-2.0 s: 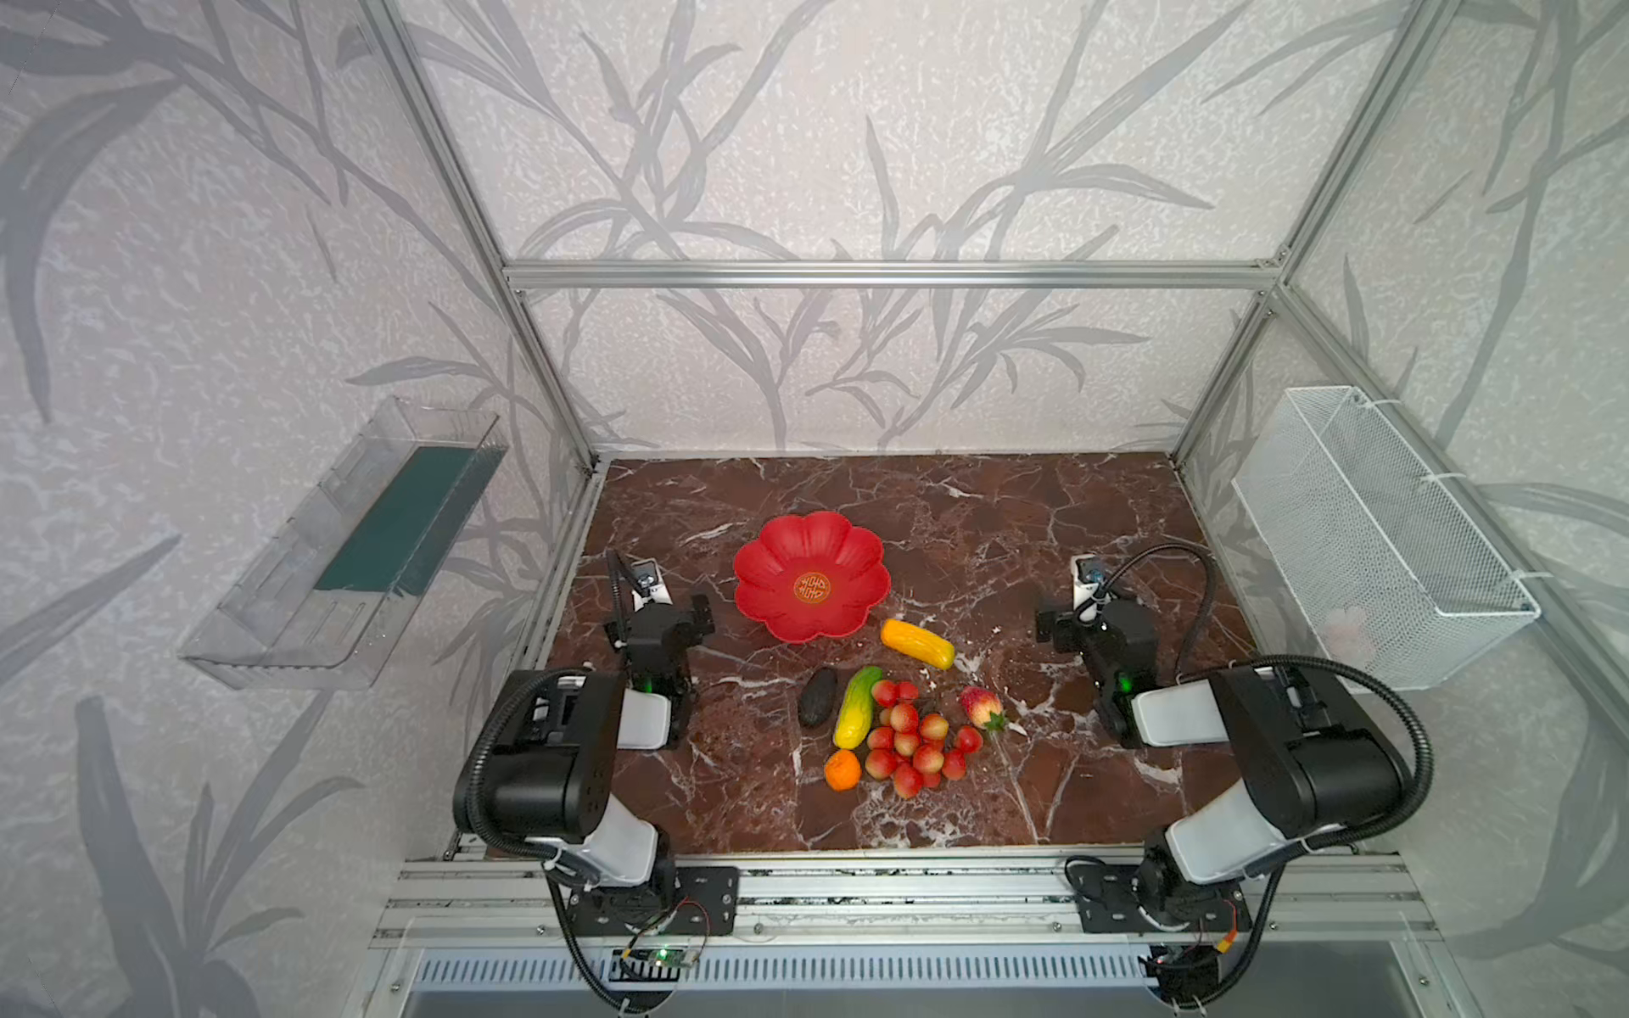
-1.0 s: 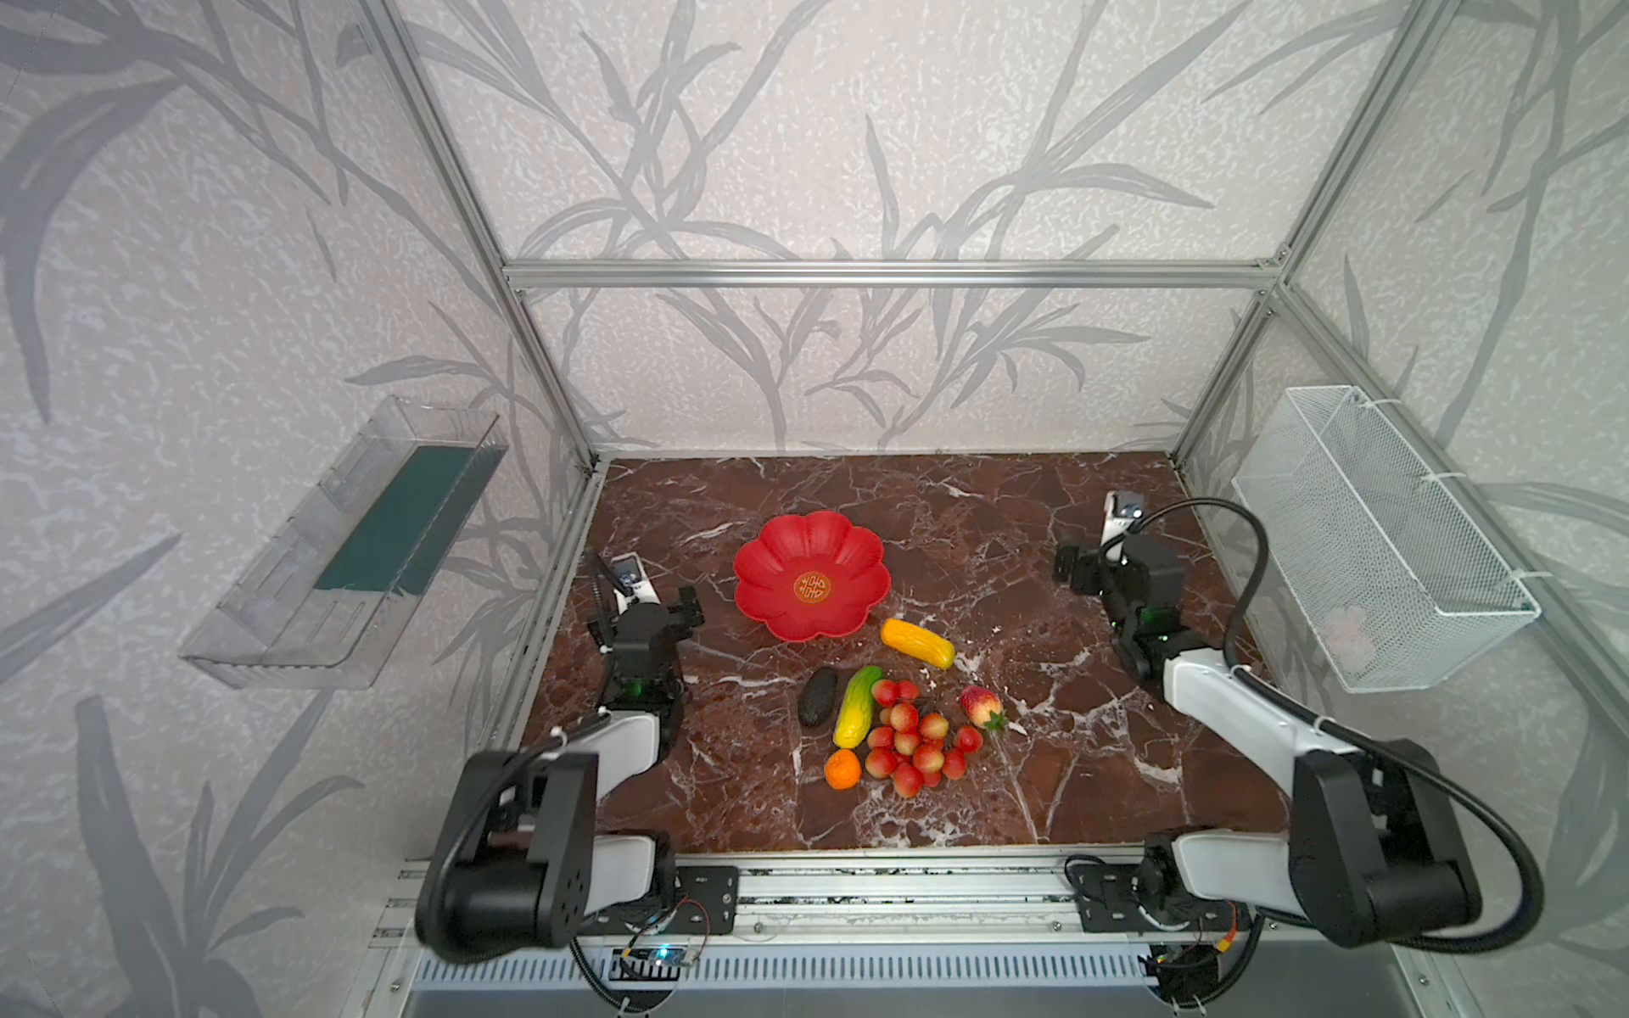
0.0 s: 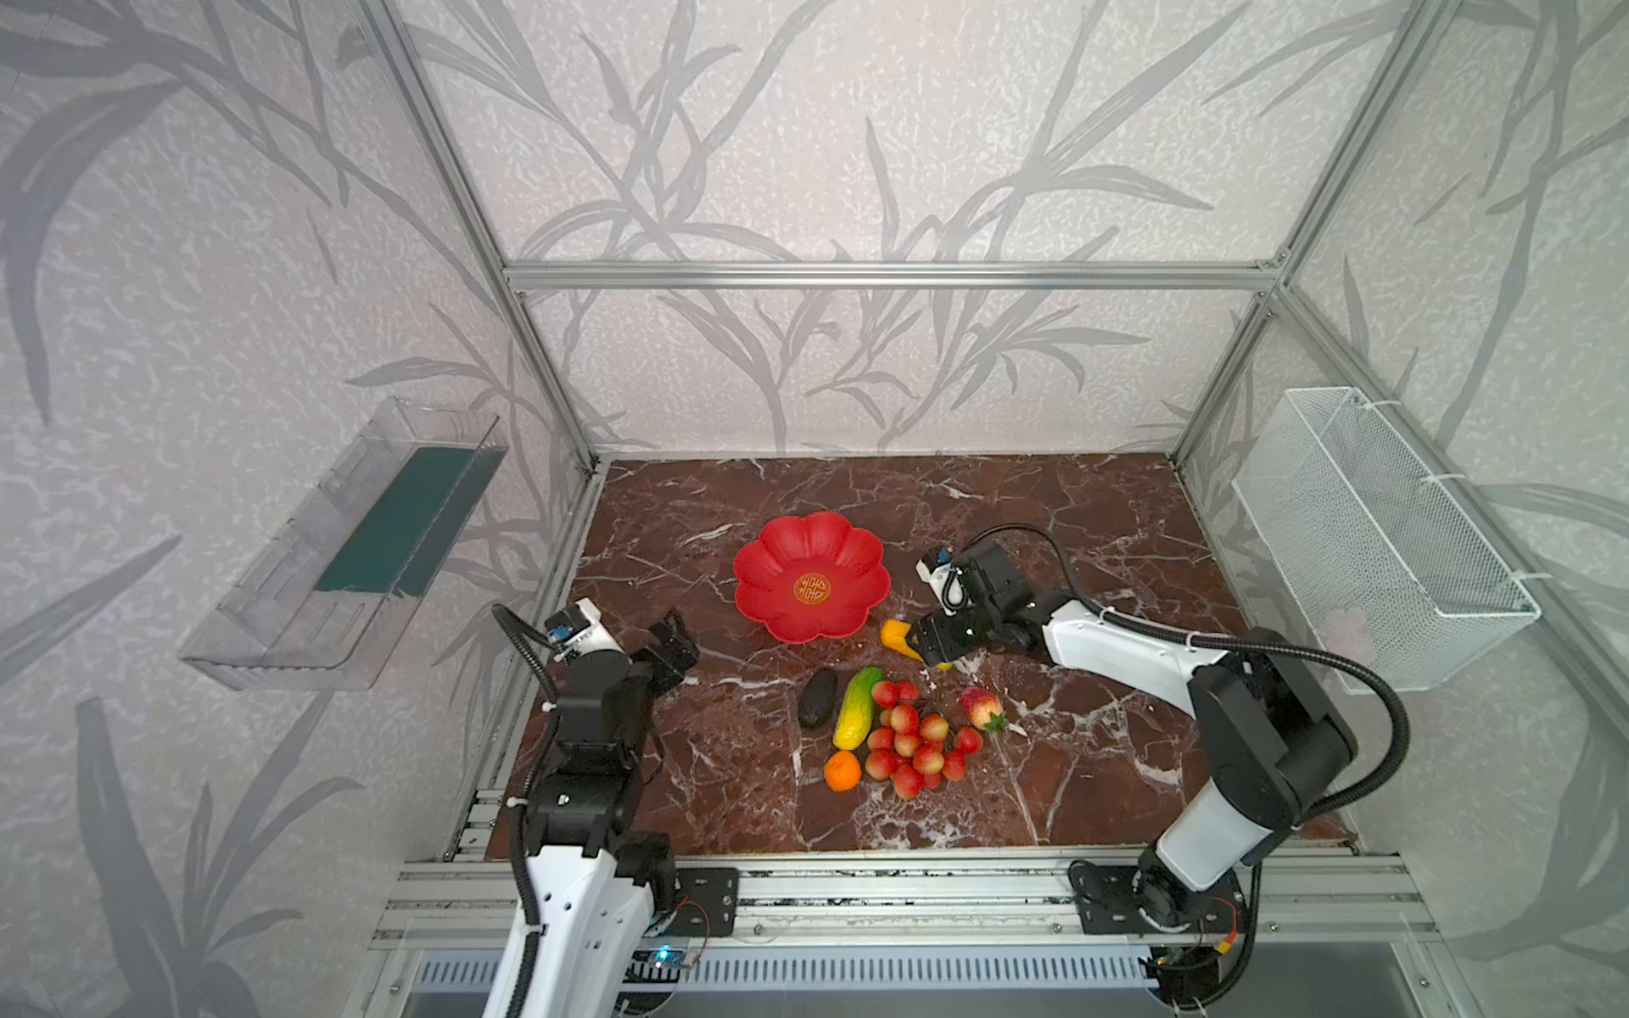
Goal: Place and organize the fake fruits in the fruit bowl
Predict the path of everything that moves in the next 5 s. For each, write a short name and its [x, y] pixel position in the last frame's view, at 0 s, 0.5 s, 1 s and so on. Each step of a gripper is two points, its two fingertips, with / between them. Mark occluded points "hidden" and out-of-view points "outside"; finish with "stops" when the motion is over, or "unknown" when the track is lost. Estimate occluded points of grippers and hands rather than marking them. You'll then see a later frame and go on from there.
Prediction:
yellow oblong fruit: [916, 644] [917, 627] [885, 549] [845, 560] [830, 577] stops
dark avocado: [817, 695] [817, 695] [817, 695] [817, 695] [817, 695] [817, 695] [817, 695] [819, 692] [805, 632] [804, 602] [817, 601]
robot's left gripper: [622, 645]/[675, 610] [614, 658]/[667, 621] [617, 667]/[668, 631] [642, 665]/[690, 636] [681, 663]/[722, 639] [765, 685]/[811, 677] [795, 692]/[843, 691] [809, 687]/[838, 685] [781, 611]/[811, 607] [796, 593]/[821, 586] [798, 591]/[838, 577]
robot's right gripper: [905, 641]/[943, 623] [918, 644]/[936, 635] [871, 556]/[890, 548] [834, 568]/[851, 560] [819, 586]/[846, 572] [857, 546]/[913, 522] [941, 599]/[999, 581] [960, 600]/[1019, 584] [965, 621]/[1023, 605] [977, 679]/[1029, 669] [970, 701]/[1011, 695]

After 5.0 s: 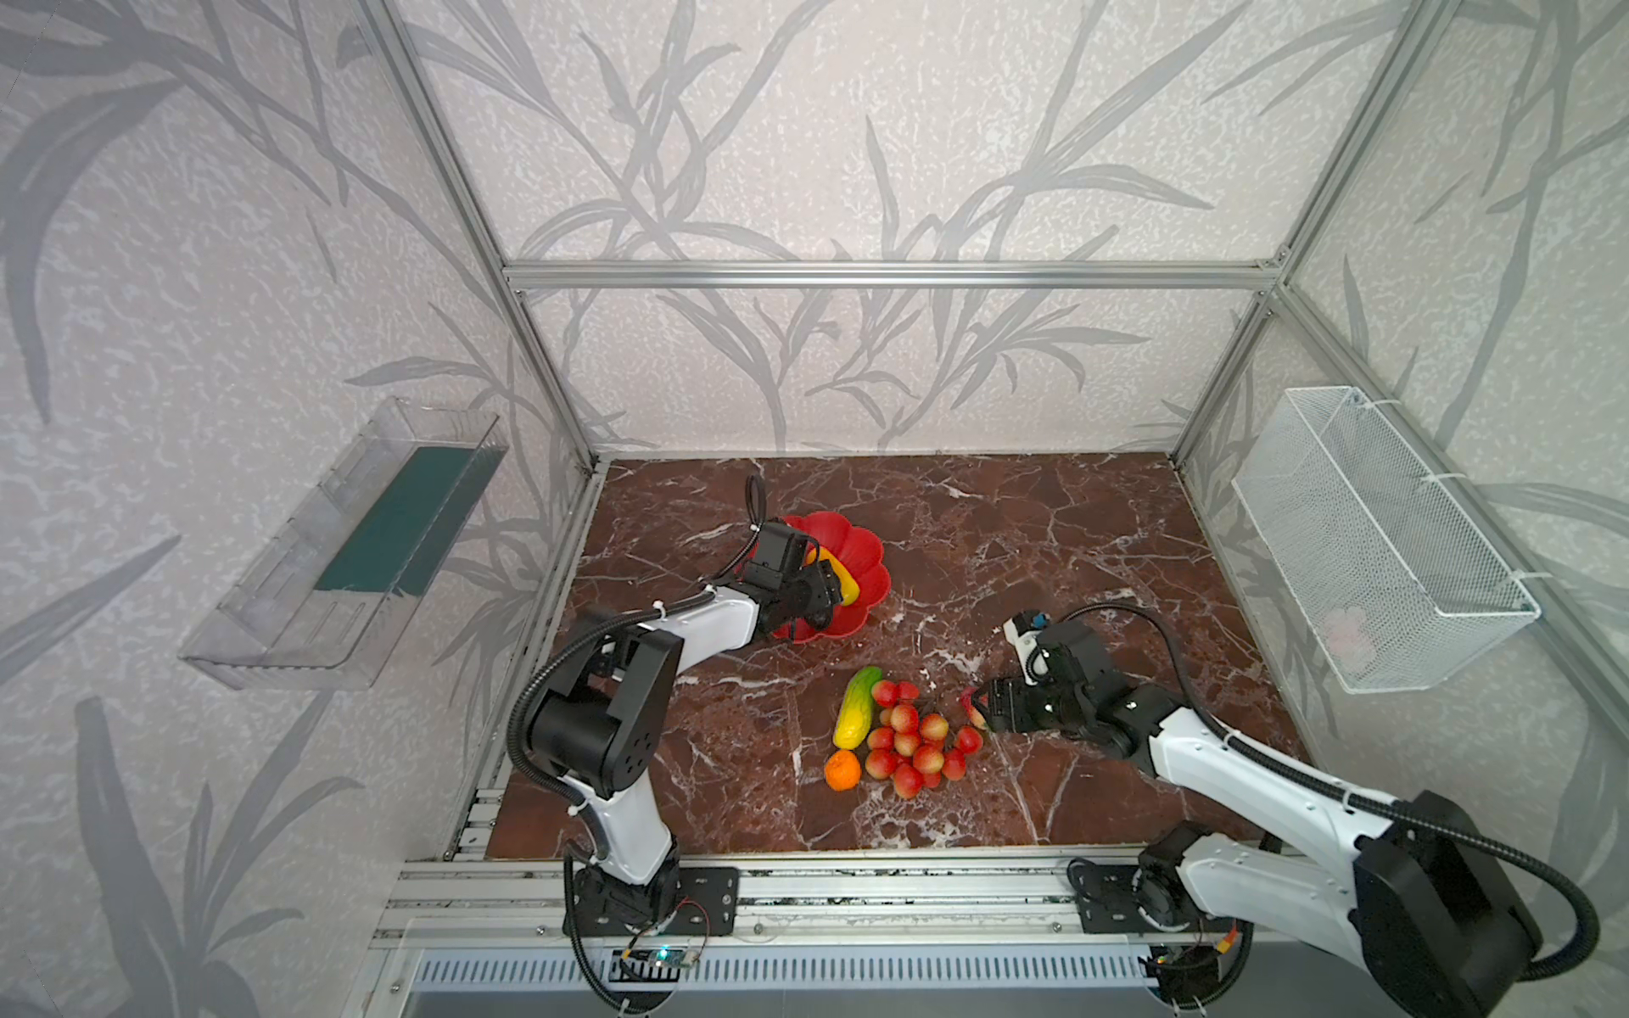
red strawberry with green leaves: [982, 710] [980, 705] [944, 608] [891, 560] [863, 560] stops
small orange: [843, 769] [843, 769] [843, 769] [843, 769] [843, 769] [843, 769] [843, 769] hidden [794, 728] hidden [784, 596]
robot's left gripper: [799, 593]/[838, 579] [745, 550]/[796, 535] [692, 669]/[737, 647] [698, 691]/[740, 668] [716, 691]/[758, 674] [764, 705]/[805, 697] [810, 745]/[856, 752] [834, 755]/[867, 760] [798, 719]/[826, 722] [749, 632]/[779, 628] [762, 585]/[786, 579]
robot's right gripper: [971, 700]/[1013, 694] [964, 708]/[990, 705] [935, 615]/[957, 610] [868, 543]/[889, 537] [841, 561]/[865, 552] [863, 554]/[911, 537] [924, 607]/[981, 587] [939, 611]/[997, 592] [948, 613]/[1007, 595] [951, 620]/[1010, 601] [962, 632]/[1021, 612]

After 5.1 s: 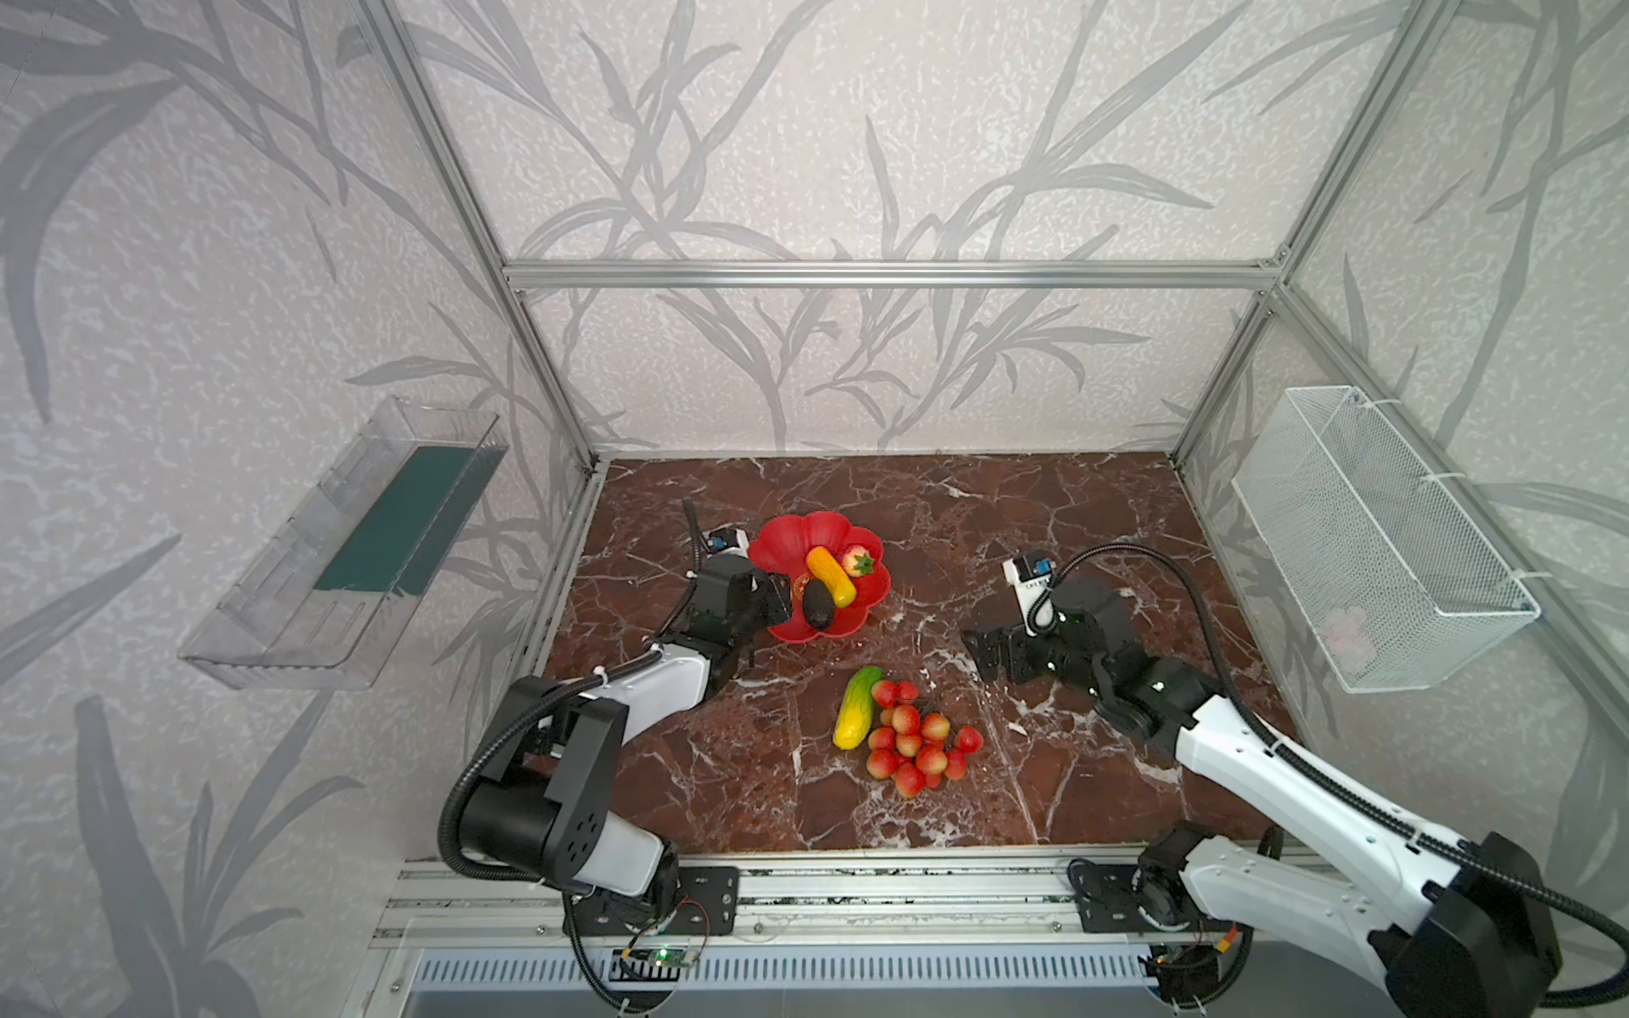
green-yellow mango: [858, 708] [858, 708] [858, 708] [858, 708] [852, 698] [842, 681] [783, 632] [756, 592] [770, 584] stops
robot's left gripper: [765, 585]/[788, 578] [776, 574]/[799, 564] [761, 560]/[798, 546] [808, 617]/[852, 616] [826, 697]/[872, 702] [837, 704]/[865, 706] [757, 634]/[785, 629] [746, 583]/[771, 575] [763, 586]/[790, 574] [758, 559]/[794, 542] [710, 539]/[759, 522]
robot's right gripper: [963, 633]/[1022, 614] [969, 636]/[1029, 616] [971, 638]/[1032, 616] [968, 638]/[1028, 617] [964, 633]/[1023, 613] [969, 636]/[1029, 617] [969, 636]/[1028, 617] [970, 635]/[1030, 617] [972, 642]/[1031, 624] [957, 655]/[1004, 646] [945, 686]/[978, 694]

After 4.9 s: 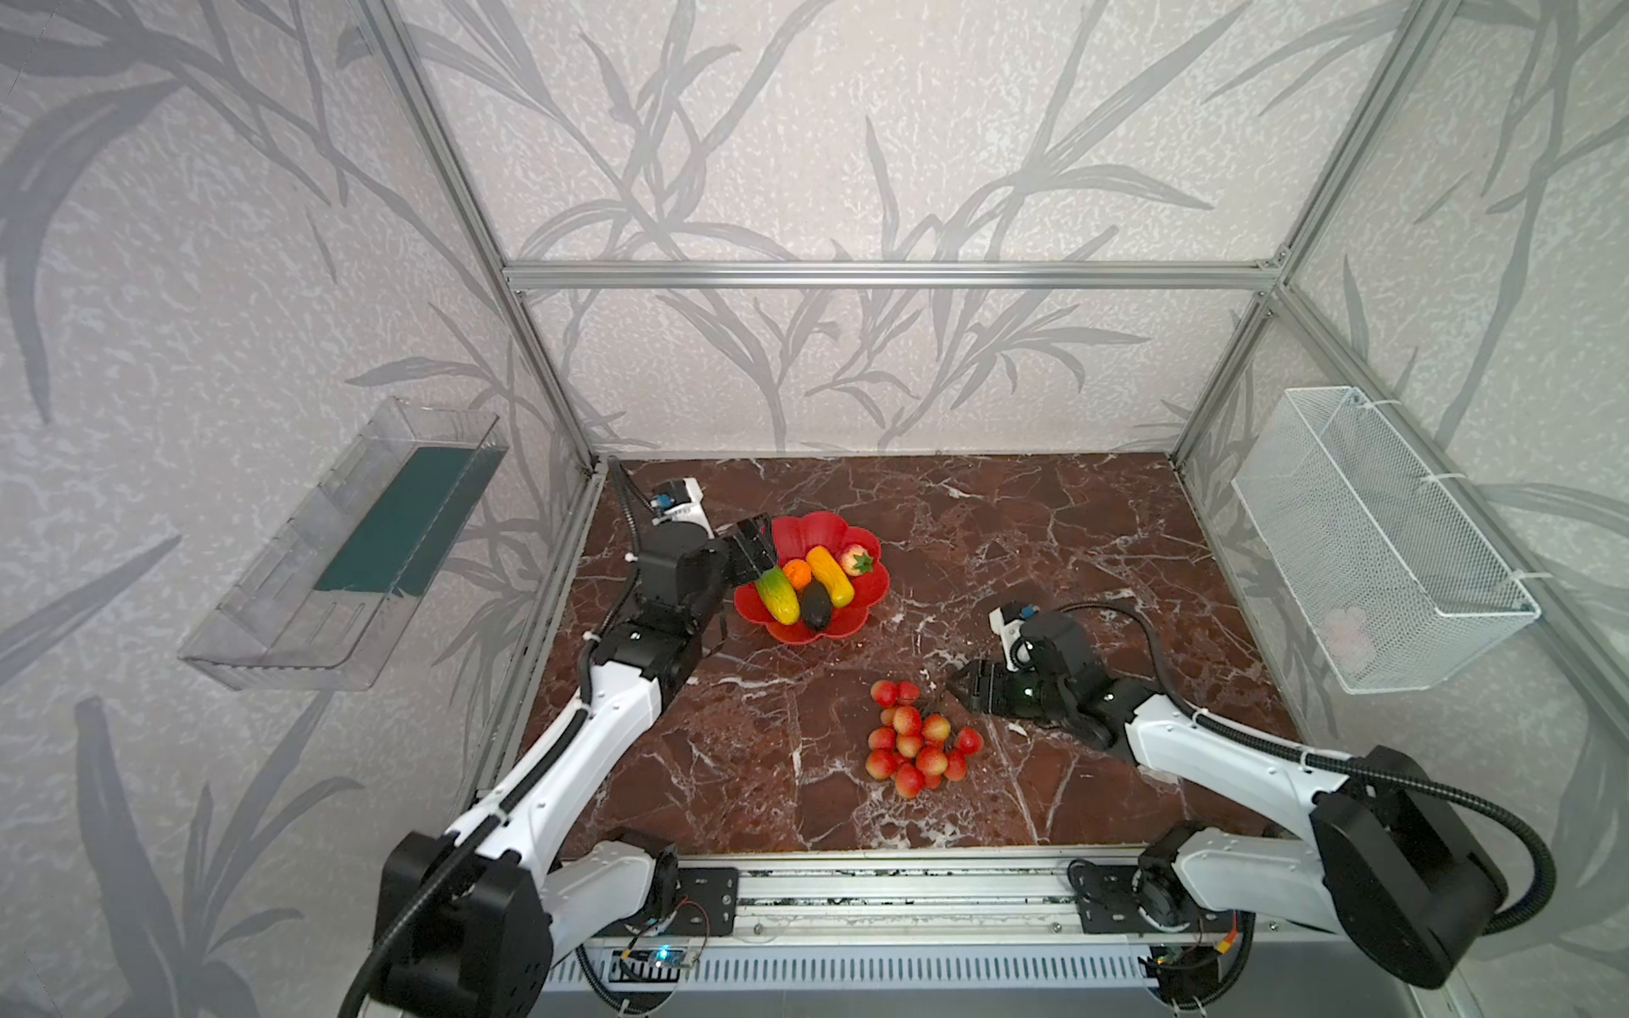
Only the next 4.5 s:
bunch of red lychees: [916, 738] [916, 738] [916, 738] [902, 744] [906, 734] [899, 688] [868, 619] [836, 600] [822, 573] [824, 581]
robot's left gripper: [717, 532]/[766, 515] [694, 567]/[745, 548] [684, 570]/[735, 550] [666, 579]/[720, 557] [656, 589]/[712, 567] [647, 599]/[704, 576] [636, 615]/[695, 592] [628, 631]/[688, 607] [621, 639]/[682, 613] [618, 648]/[682, 621]
robot's right gripper: [947, 682]/[980, 687] [935, 689]/[963, 703] [915, 684]/[937, 699] [895, 683]/[899, 686] [891, 663]/[894, 663] [895, 627]/[900, 626] [834, 542]/[838, 540] [794, 540]/[798, 539] [778, 514]/[792, 509] [821, 549]/[869, 531]

